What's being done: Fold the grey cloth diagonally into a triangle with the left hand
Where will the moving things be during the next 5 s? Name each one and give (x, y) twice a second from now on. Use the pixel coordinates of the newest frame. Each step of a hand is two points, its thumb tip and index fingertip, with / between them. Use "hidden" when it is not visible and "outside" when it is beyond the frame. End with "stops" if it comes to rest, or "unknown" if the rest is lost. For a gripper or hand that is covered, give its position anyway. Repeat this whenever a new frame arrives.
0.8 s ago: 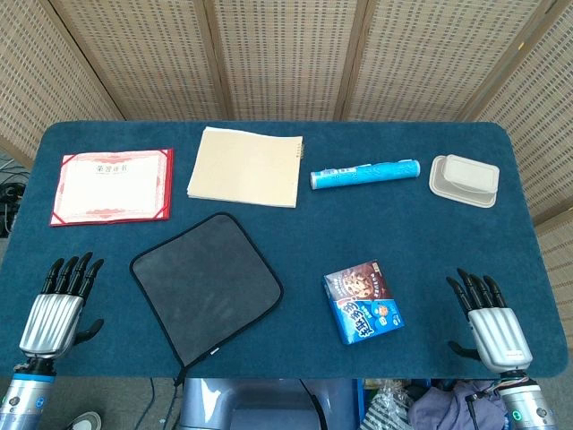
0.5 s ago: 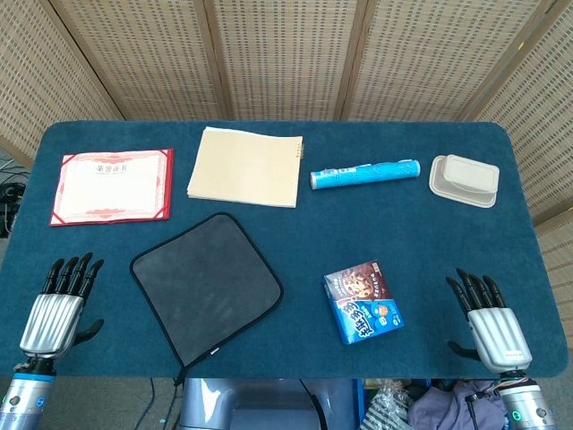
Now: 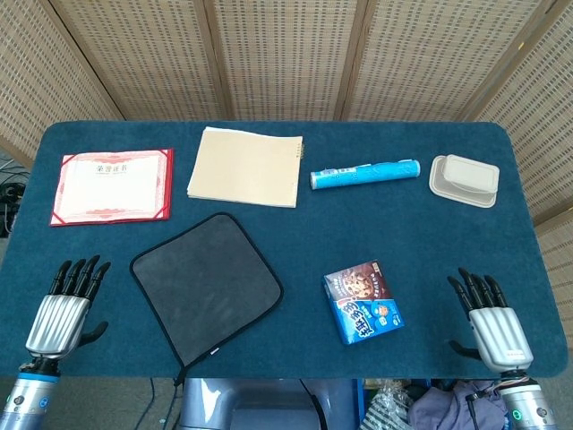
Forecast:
left robot hand: (107, 322)/(109, 262) (122, 340)/(132, 283) (141, 363)/(161, 308) (151, 373)/(177, 321) (161, 370)/(186, 318) (170, 367)/(196, 316) (180, 365)/(205, 315) (188, 359)/(210, 314) (190, 355)/(207, 322) (189, 352)/(200, 332) (188, 349)/(196, 336)

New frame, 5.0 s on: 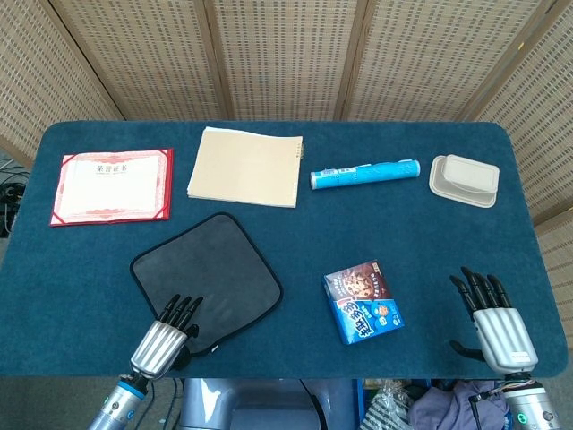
grey and green cloth: (205, 283) (205, 283) (206, 276) (208, 270) (210, 266) (212, 261) (212, 259) stops
left robot hand: (188, 349)/(196, 336) (187, 349)/(191, 342) (190, 320)/(193, 314) (198, 285)/(202, 279) (205, 258)/(209, 251) (209, 240)/(213, 233) (214, 230)/(217, 223) (218, 223)/(222, 216) (220, 221)/(224, 214) (218, 222)/(226, 195) (217, 224)/(229, 178)

